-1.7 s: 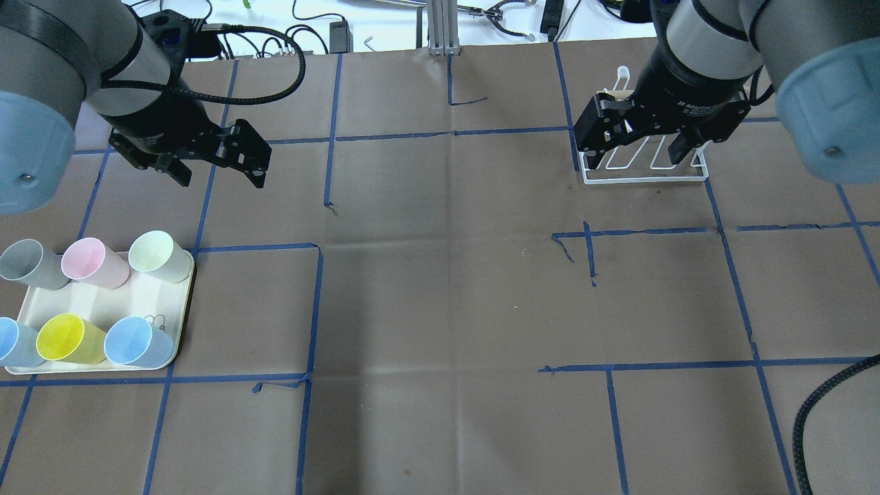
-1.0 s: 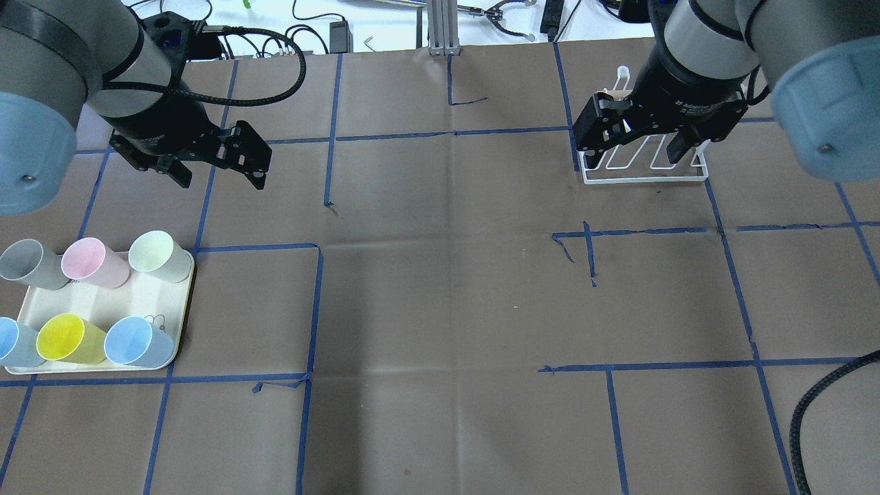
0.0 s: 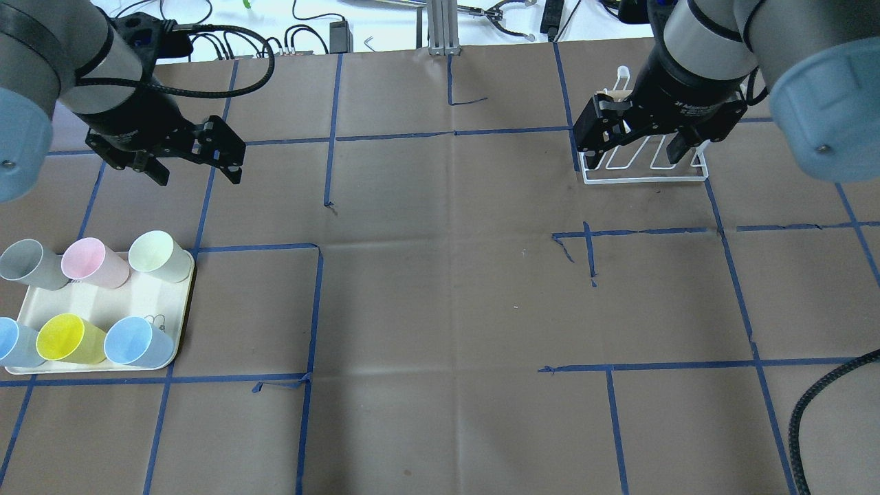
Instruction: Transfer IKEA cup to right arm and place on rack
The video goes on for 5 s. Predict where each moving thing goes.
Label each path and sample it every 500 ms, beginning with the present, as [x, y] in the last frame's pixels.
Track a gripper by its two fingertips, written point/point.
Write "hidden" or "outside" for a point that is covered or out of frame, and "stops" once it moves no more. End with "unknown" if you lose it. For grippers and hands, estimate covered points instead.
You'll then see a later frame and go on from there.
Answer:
pale white cup: [161, 257] [161, 257] [161, 257] [161, 257] [161, 257] [161, 258] [156, 261] [147, 251] [149, 201] [150, 151] [185, 94]
robot's left gripper: [168, 180]/[235, 178] [64, 191]/[128, 189] [69, 210]/[128, 207] [110, 231]/[163, 228] [135, 251]/[185, 246] [145, 261]/[193, 255] [147, 263]/[185, 260] [150, 251]/[153, 251] [108, 202]/[109, 202] [112, 145]/[113, 145] [191, 91]/[192, 90]
robot's right gripper: [591, 163]/[665, 159] [592, 162]/[666, 157] [597, 168]/[670, 162] [596, 167]/[668, 162] [583, 144]/[654, 143] [552, 108]/[619, 120] [526, 75]/[590, 97] [490, 55]/[550, 87] [464, 42]/[513, 86] [455, 17]/[490, 78] [457, 27]/[480, 91]

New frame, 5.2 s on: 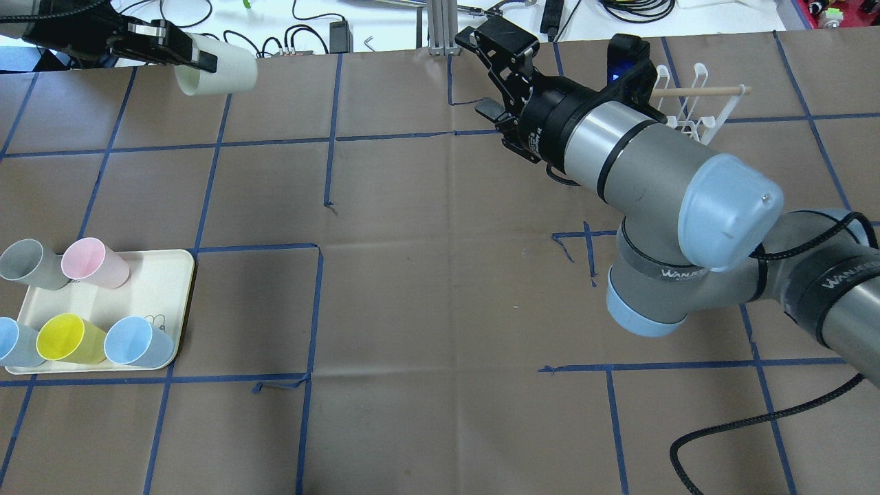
pale white cup: [217, 66] [270, 56] [324, 71] [378, 89] [392, 96] [402, 103] stops
robot's left gripper: [215, 67]/[216, 67] [268, 60]/[268, 60] [323, 80]/[323, 80] [377, 111]/[378, 112] [396, 127]/[397, 128] stops
robot's right gripper: [463, 35]/[480, 100] [476, 44]/[482, 111] [478, 55]/[483, 121] [483, 71]/[483, 137] [468, 70]/[470, 136] [436, 70]/[443, 135] [430, 76]/[436, 139] [416, 64]/[423, 129] [414, 64]/[420, 126] [410, 73]/[415, 120] [409, 75]/[415, 121]

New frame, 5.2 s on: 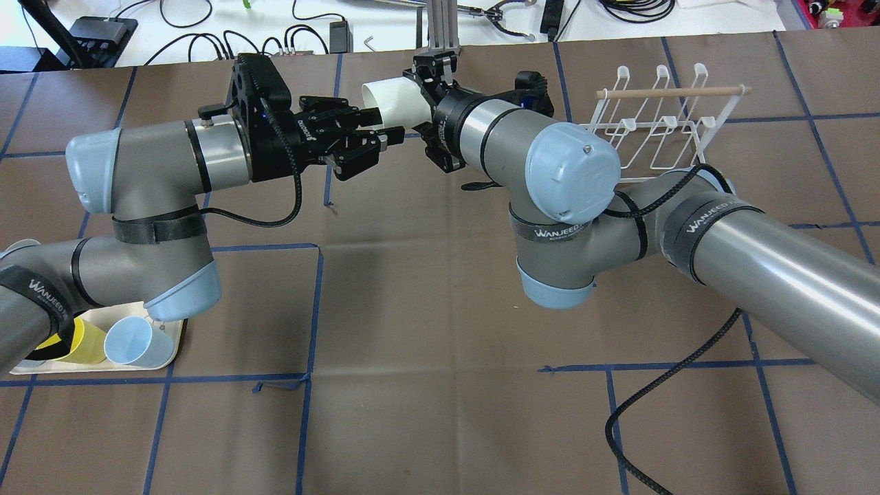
pale white cup: [400, 102] [404, 96] [430, 59] [504, 43] [578, 28] [610, 14] [627, 6] [630, 33] [630, 46] [627, 58] [623, 71]
robot's left gripper: [391, 117]/[403, 131] [359, 100]/[388, 134] [279, 83]/[314, 108] [227, 84]/[273, 87] [224, 99]/[281, 92] [193, 137]/[261, 125] [167, 159]/[240, 149] [112, 207]/[185, 203] [60, 275]/[127, 276] [56, 304]/[118, 308] [86, 314]/[143, 317]
robot's right gripper: [410, 75]/[416, 120] [412, 70]/[417, 116] [443, 27]/[448, 74] outside/[530, 33] outside/[607, 10] outside outside [624, 9]/[661, 12] [623, 21]/[660, 23] [618, 30]/[654, 32] [614, 38]/[654, 41]

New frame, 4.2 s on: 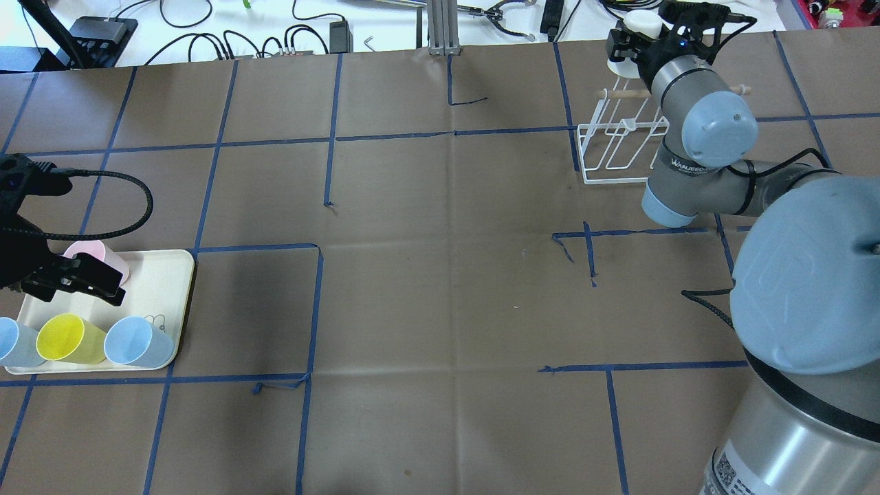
pale white cup: [628, 51] [625, 64] [622, 77] [619, 88] [619, 88] hidden hidden hidden [619, 88] stops
light blue cup: [139, 342] [139, 342] [139, 342] [139, 343] [139, 344] [138, 344] [136, 345] [114, 319] [69, 252] [114, 163] [177, 76]
robot's left gripper: [56, 294]/[120, 297] [64, 306]/[124, 309] [103, 327]/[158, 329] [120, 335]/[172, 336] [126, 343]/[178, 342] [130, 345]/[176, 342] [153, 344]/[159, 344] [130, 316]/[132, 316] [81, 250]/[82, 250] [112, 163]/[113, 163] [184, 63]/[185, 62]
robot's right gripper: [621, 25]/[657, 27] [616, 36]/[652, 39] [610, 35]/[660, 39] [618, 10]/[670, 15] outside outside/[574, 9] [503, 0]/[540, 49] outside/[530, 59] outside/[532, 57] outside/[531, 63] [521, 1]/[531, 64]

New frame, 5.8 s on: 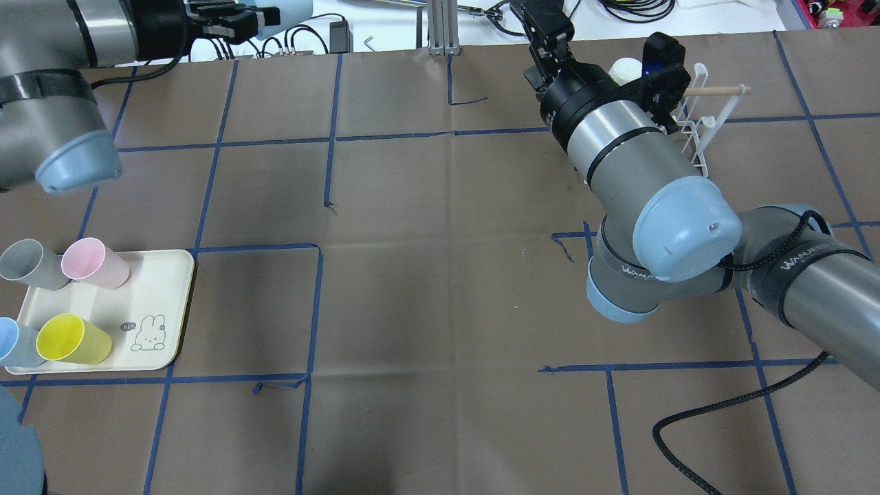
light blue cup: [276, 10] [340, 22] [382, 49] [398, 69] stops
robot's left gripper: [280, 15]/[282, 16] [341, 36]/[342, 36] [394, 75]/[395, 76] [401, 92]/[402, 93] stops
robot's right gripper: [520, 4]/[530, 66] [520, 5]/[530, 67] [518, 10]/[528, 71] [511, 26]/[523, 86] [484, 59]/[496, 118] [461, 61]/[469, 124] [446, 57]/[456, 121] [432, 51]/[443, 114] [421, 40]/[434, 103] [415, 31]/[427, 93] [406, 37]/[419, 95]

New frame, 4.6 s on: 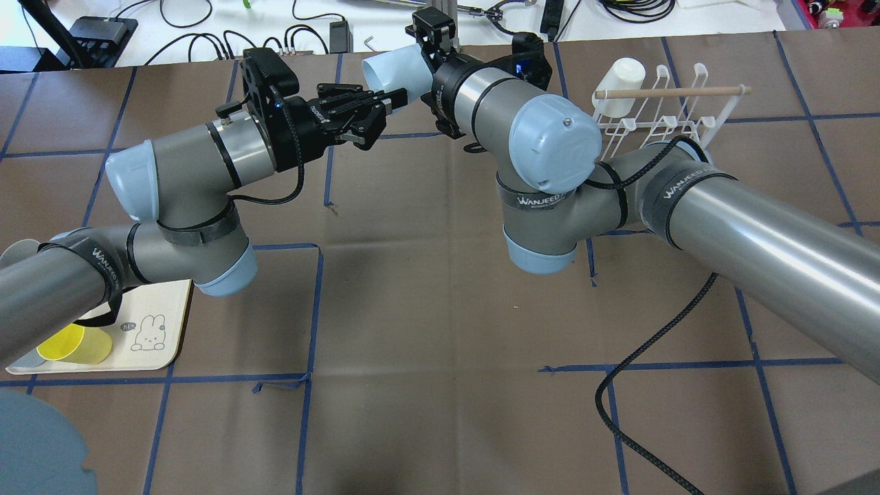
light blue cup: [401, 73] [400, 73] [400, 73] [401, 72] [402, 71] [403, 71] [414, 64] [509, 29] [603, 7] [669, 6] [698, 13]
robot's left gripper: [405, 93]/[406, 94] [405, 93]/[406, 94] [405, 93]/[406, 94] [404, 91]/[406, 92] [395, 81]/[407, 91] [371, 74]/[406, 102] [322, 72]/[357, 95] [266, 60]/[308, 65] [217, 67]/[268, 61] [219, 102]/[277, 96] [200, 138]/[264, 132]
robot's right gripper: [413, 31]/[426, 93] [404, 38]/[417, 95] [404, 40]/[416, 92] [404, 43]/[414, 87] [404, 42]/[414, 87] [404, 42]/[414, 87] [416, 30]/[425, 75] outside/[515, 23] outside outside outside

